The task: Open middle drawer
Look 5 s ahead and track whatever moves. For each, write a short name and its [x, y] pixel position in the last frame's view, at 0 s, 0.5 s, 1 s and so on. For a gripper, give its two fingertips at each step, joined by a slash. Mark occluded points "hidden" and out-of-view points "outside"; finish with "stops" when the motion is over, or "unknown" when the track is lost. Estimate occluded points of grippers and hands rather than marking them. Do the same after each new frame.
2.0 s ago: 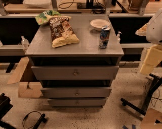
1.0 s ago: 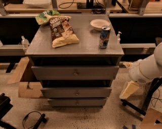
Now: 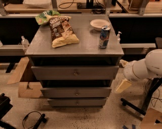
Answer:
robot gripper: [117, 92]/[120, 61] [114, 103]/[116, 72] [113, 110]/[113, 80] [111, 109]/[111, 81] [108, 110]/[108, 83] [104, 110]/[102, 84] [101, 108]/[97, 83] [100, 107]/[97, 84] [99, 104]/[97, 86] [99, 101]/[98, 89] [99, 97]/[98, 92]

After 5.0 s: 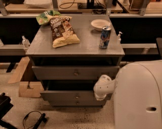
grey wooden drawer with knob: [76, 91] [76, 92] [76, 92] [76, 93] [76, 93] [76, 93] [76, 94] [76, 95] stops
robot gripper: [99, 97]/[98, 92] [99, 97]/[98, 93] [99, 97]/[98, 94] [99, 98]/[98, 94] [99, 98]/[98, 94] [99, 99]/[99, 96] [99, 100]/[99, 96] [100, 101]/[100, 98] [100, 102]/[100, 99] [101, 103]/[100, 100] [101, 104]/[101, 100]

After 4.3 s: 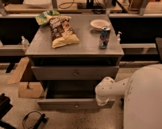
robot gripper: [101, 103]/[100, 100] [101, 103]/[101, 100] [101, 104]/[101, 101] [102, 105]/[101, 101] [102, 105]/[101, 101] [102, 105]/[101, 101] [102, 105]/[101, 101] [102, 109]/[101, 99] [103, 115]/[100, 94] [103, 119]/[100, 93] [102, 121]/[100, 99]

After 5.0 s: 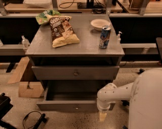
robot gripper: [102, 121]/[100, 99] [102, 118]/[101, 103] [102, 115]/[102, 107] [102, 115]/[102, 107] [102, 115]/[102, 107] [102, 115]/[102, 107] [102, 115]/[102, 107] [102, 117]/[101, 106] [103, 123]/[101, 103] [104, 124]/[101, 101] [105, 125]/[101, 98]

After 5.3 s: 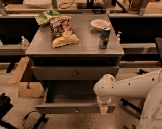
robot gripper: [103, 114]/[101, 95] [101, 101]/[100, 98] [101, 101]/[100, 99] [98, 99]/[98, 97] [95, 98]/[95, 96] [95, 100]/[95, 98] [94, 101]/[94, 99] [95, 101]/[94, 99] [95, 100]/[95, 98] [96, 103]/[96, 101] [98, 107]/[97, 105]

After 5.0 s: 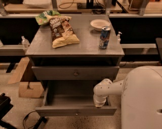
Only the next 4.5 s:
grey wooden drawer with knob: [76, 99] [76, 100] [76, 101] [76, 102] [76, 102] [76, 102] [76, 102] [76, 102] [76, 103] [76, 104]
robot gripper: [98, 107]/[97, 105] [99, 110]/[98, 108] [99, 111]/[98, 109] [99, 112]/[99, 110] [99, 112]/[99, 110] [100, 112]/[99, 110] [100, 113]/[99, 109] [100, 114]/[99, 104] [100, 115]/[99, 104] [100, 116]/[99, 104]

